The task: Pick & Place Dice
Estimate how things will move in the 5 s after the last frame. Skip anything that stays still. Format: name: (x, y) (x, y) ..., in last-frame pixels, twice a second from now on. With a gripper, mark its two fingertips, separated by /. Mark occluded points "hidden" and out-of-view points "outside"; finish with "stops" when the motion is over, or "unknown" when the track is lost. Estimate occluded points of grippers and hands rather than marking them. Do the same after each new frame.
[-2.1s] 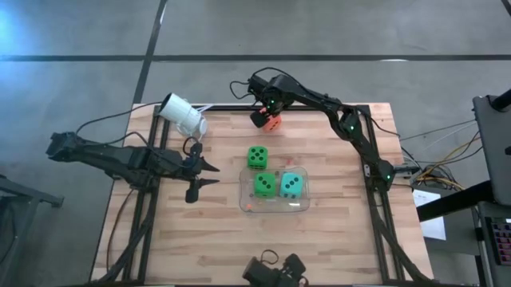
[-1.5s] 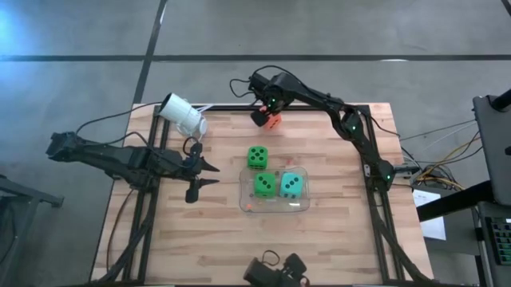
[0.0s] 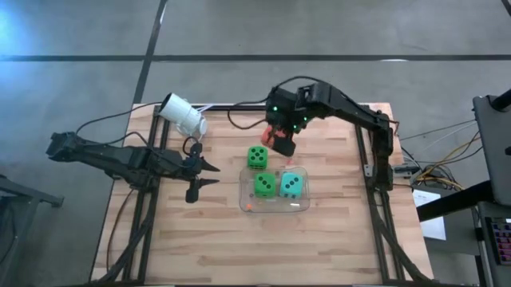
large orange die: (272, 136) (276, 160) (286, 172) (292, 178) stops
robot's right gripper: (277, 144)/(282, 126) (280, 171)/(280, 151) (292, 178)/(293, 159) (297, 184)/(295, 166) stops

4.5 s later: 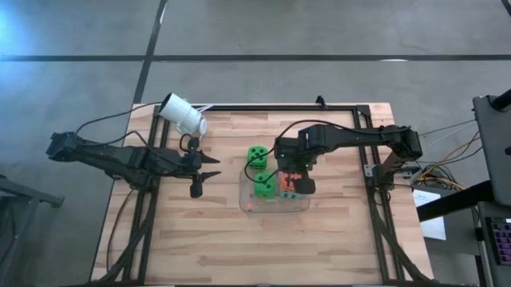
robot's right gripper: (296, 187)/(294, 169) (295, 186)/(293, 166) (295, 185)/(294, 164) (288, 181)/(286, 159) (284, 174)/(282, 152) (268, 164)/(269, 141) (263, 154)/(265, 134) (260, 157)/(262, 138) (256, 163)/(257, 145) stops

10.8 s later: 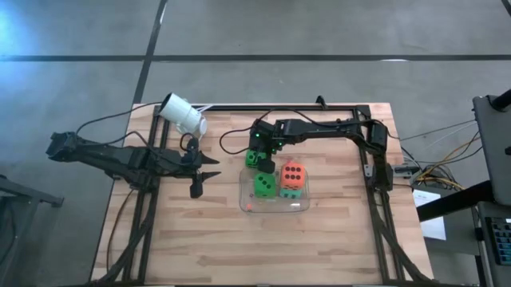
large green die: (255, 157) (255, 157) (255, 155) (257, 148) (261, 146) (262, 157) (263, 169) (264, 174) stops
robot's right gripper: (257, 163)/(258, 148) (257, 163)/(258, 148) (256, 162)/(258, 146) (258, 153)/(260, 136) (266, 152)/(268, 133) (270, 173)/(271, 153) (267, 181)/(267, 162) stops

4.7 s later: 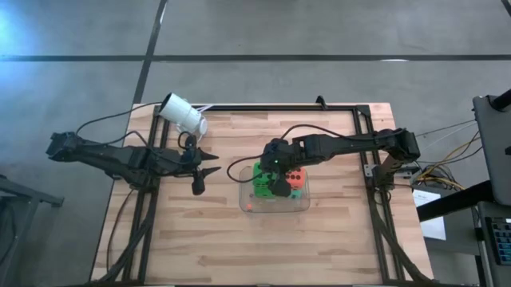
robot's right gripper: (267, 182)/(267, 164) (268, 185)/(267, 166) (268, 185)/(267, 166) (268, 185)/(267, 167) (268, 186)/(268, 165) (268, 185)/(268, 163) (262, 179)/(262, 156) (258, 158)/(263, 135) (274, 120)/(291, 109) (296, 137)/(311, 125) (310, 157)/(323, 143)

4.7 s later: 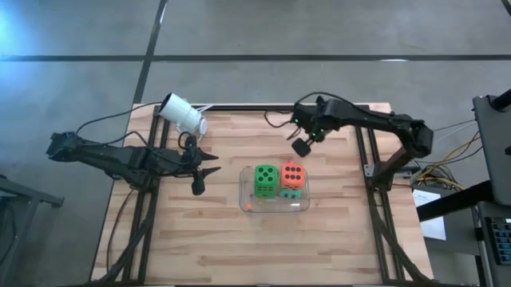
large orange die: (292, 176) (292, 176) (288, 177) (283, 177) (278, 178) (269, 179) (259, 179) stops
large green die: (266, 178) (266, 178) (261, 178) (257, 178) (251, 179) (242, 179) (233, 180) stops
large green die: (265, 186) (265, 186) (261, 186) (257, 187) (251, 187) (243, 188) (234, 189) stops
large turquoise die: (291, 186) (291, 186) (287, 186) (282, 187) (277, 188) (268, 189) (259, 190) stops
clear plastic container: (275, 190) (275, 190) (270, 190) (266, 191) (260, 191) (251, 192) (242, 193) stops
tiny orange die: (248, 207) (248, 207) (244, 208) (240, 208) (235, 208) (227, 209) (219, 209) stops
robot's right gripper: (302, 148)/(316, 135) (313, 165)/(324, 150) (309, 183)/(315, 164) (301, 183)/(306, 165) (296, 187)/(301, 169) (282, 189)/(284, 170) (279, 184)/(281, 165) (285, 168)/(294, 152) (287, 164)/(298, 150) (284, 167)/(293, 152) (284, 168)/(293, 154)

